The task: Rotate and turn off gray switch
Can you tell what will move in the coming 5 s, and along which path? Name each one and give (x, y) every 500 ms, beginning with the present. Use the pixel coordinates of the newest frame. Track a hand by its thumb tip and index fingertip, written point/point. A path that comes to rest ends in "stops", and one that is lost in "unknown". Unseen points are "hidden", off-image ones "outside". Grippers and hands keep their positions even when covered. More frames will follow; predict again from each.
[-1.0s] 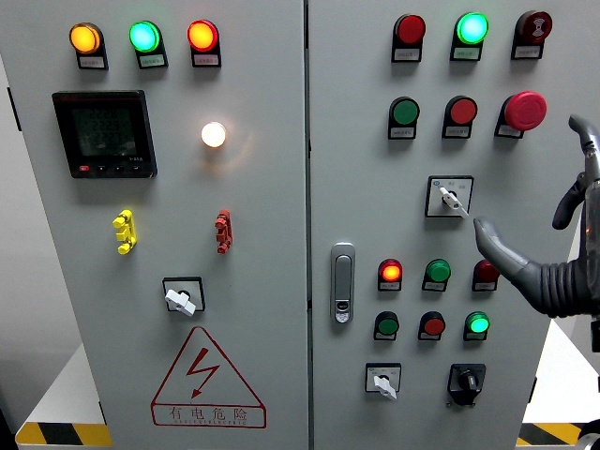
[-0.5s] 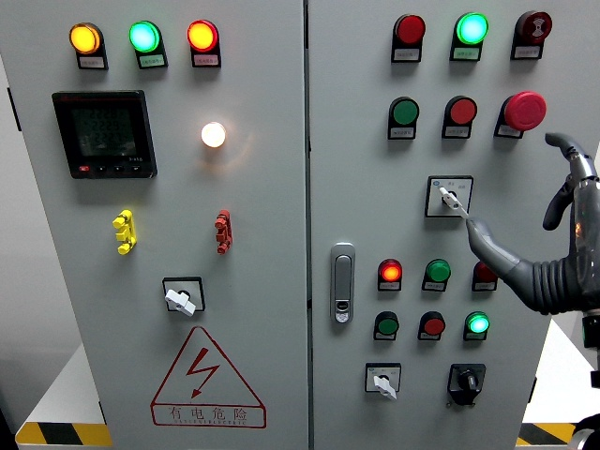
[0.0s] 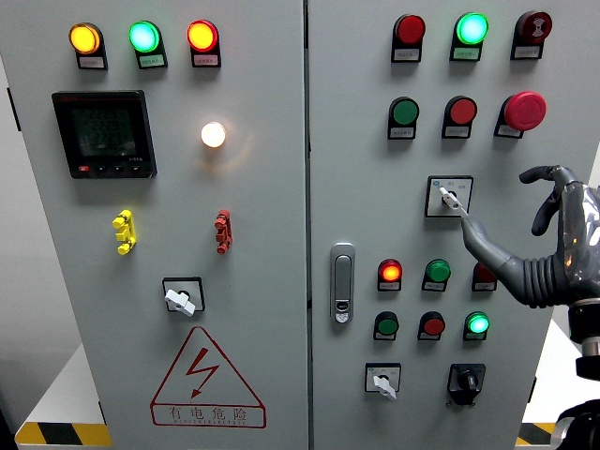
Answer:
gray robot hand: (465, 218)/(522, 177) (442, 216)/(488, 201) (428, 219)/(474, 209) (421, 218)/(466, 209) (419, 218)/(465, 208) (422, 213)/(464, 209) (432, 204)/(462, 209) (435, 198)/(461, 207) (439, 196)/(462, 211) (442, 195)/(461, 214) (444, 195)/(460, 216)

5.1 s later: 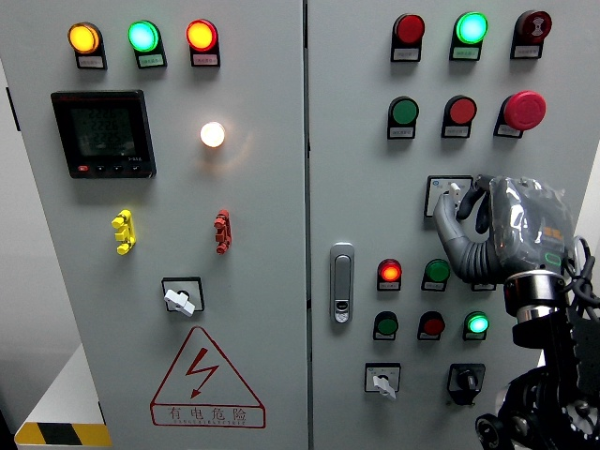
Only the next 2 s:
gray robot hand: (444, 195)/(460, 217) (460, 198)/(474, 198) (482, 213)/(503, 182) (491, 240)/(567, 145) (479, 262)/(566, 147)

